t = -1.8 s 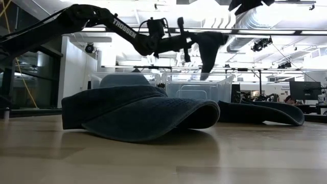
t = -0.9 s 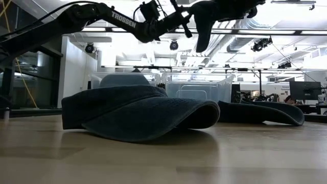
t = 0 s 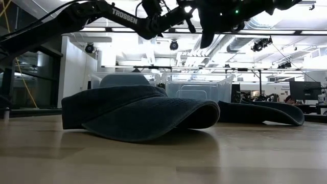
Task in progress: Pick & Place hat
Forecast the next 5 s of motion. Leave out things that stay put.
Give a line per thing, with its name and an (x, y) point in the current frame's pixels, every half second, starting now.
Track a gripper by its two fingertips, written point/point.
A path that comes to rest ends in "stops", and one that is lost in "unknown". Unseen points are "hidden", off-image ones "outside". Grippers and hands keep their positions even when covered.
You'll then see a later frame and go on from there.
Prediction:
dark visor hat: (211, 16) (211, 19) (216, 17) (219, 26) (208, 44) (197, 59) (197, 61) (197, 69) (195, 91) (194, 100) (194, 101)
robot's left gripper: outside (204, 0)/outside (203, 3)/outside (197, 14)/outside (176, 3)/outside outside outside (177, 3)/outside stops
robot's right gripper: (203, 32)/(209, 32) (207, 35)/(207, 35) (215, 29)/(215, 29) (223, 37)/(223, 37) (216, 54)/(216, 54) (210, 65)/(210, 65) (211, 67)/(211, 67) (210, 68)/(210, 67) (207, 70)/(207, 67) (211, 52)/(213, 50) (240, 46)/(247, 48)

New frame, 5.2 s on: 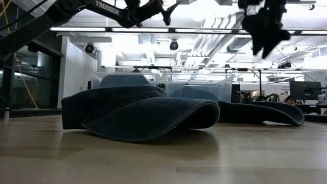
dark visor hat: (260, 112) (260, 112) (260, 112) (260, 112) (259, 112) (259, 112) (263, 112) (280, 109) (279, 83) (269, 54) (241, 34)
robot's left gripper: (180, 1)/outside outside outside outside outside outside outside outside outside outside (192, 10)/outside
robot's right gripper: (253, 56)/(262, 59) (265, 83)/(274, 87) (262, 92)/(272, 97) (253, 100)/(262, 105) (247, 101)/(256, 106) (245, 104)/(255, 107) (253, 114)/(263, 116) (275, 115)/(276, 116) (288, 85)/(288, 85) (265, 46)/(266, 46) (241, 28)/(241, 28)

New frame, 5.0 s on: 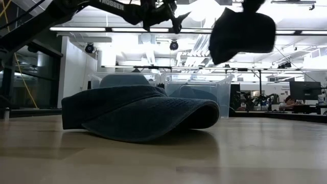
dark visor hat: (241, 34) (234, 36) (226, 37) (224, 35) (221, 37) (215, 43) (211, 39) (212, 40) (210, 38) (206, 35) (206, 35)
robot's left gripper: (192, 10)/outside (193, 16)/(187, 3) (192, 36)/(193, 25) (191, 41)/(193, 31) (189, 43)/(192, 35) (190, 43)/(192, 35) (193, 42)/(196, 33) (192, 44)/(196, 37) (194, 42)/(197, 35) (195, 40)/(197, 30) (196, 33)/(197, 33)
robot's right gripper: (241, 28)/(241, 28) (227, 31)/(227, 31) (227, 32)/(227, 32) (225, 31)/(225, 31) (222, 32)/(222, 33) (217, 38)/(217, 38) (211, 33)/(211, 33) (216, 37)/(216, 37) (211, 33)/(211, 33) (207, 29)/(207, 29) (207, 29)/(207, 29)

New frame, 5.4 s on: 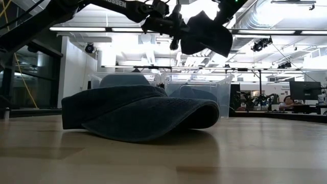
dark visor hat: (206, 35) (201, 46) (206, 49) (213, 50) (217, 53) (212, 68) (207, 83) (201, 87) stops
robot's left gripper: (197, 33)/(197, 33) (196, 35)/(196, 35) (201, 19)/(201, 19) (210, 23)/(210, 23) (212, 39)/(212, 39) (203, 67)/(203, 67) (198, 67)/(200, 65) (184, 76)/(191, 68) (176, 67)/(183, 59) (171, 60)/(176, 54) (166, 46)/(166, 45)
robot's right gripper: (208, 30)/(208, 30) (215, 31)/(218, 30) (223, 34)/(227, 33) (228, 36)/(232, 35) (228, 36)/(232, 35) (228, 36)/(232, 35) (227, 36)/(231, 35) (228, 37)/(232, 36) (224, 34)/(227, 35) (219, 30)/(223, 33) (217, 27)/(219, 31)

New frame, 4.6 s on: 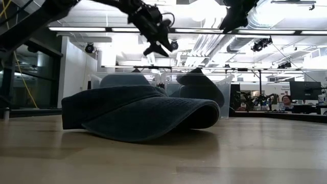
robot's left gripper: (169, 57)/(173, 51) (163, 46)/(163, 46) (189, 26)/(189, 26) outside outside outside outside outside (175, 1)/(175, 1) outside outside
robot's right gripper: (219, 29)/(223, 33) (216, 26)/(217, 31) (227, 28)/(227, 33) (259, 6)/(260, 17) outside/(276, 1) outside outside/(252, 13) (284, 49)/(253, 45) (258, 88)/(233, 71) (231, 105)/(213, 86) (226, 108)/(206, 89)

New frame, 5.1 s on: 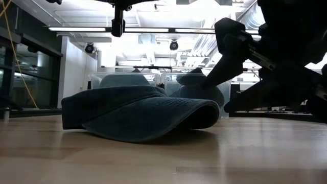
dark blue denim visor hat: (140, 113) (140, 113) (139, 113) (138, 113) (136, 113) (139, 99) (143, 85) (152, 55) (170, 24) (194, 17) (191, 2)
robot's right gripper: (225, 107)/(205, 87) (216, 107)/(197, 88) (214, 105)/(193, 86) (211, 115)/(190, 96) (197, 118)/(180, 97) (184, 103)/(181, 100) (181, 68)/(181, 68) (185, 29)/(185, 29) outside outside outside

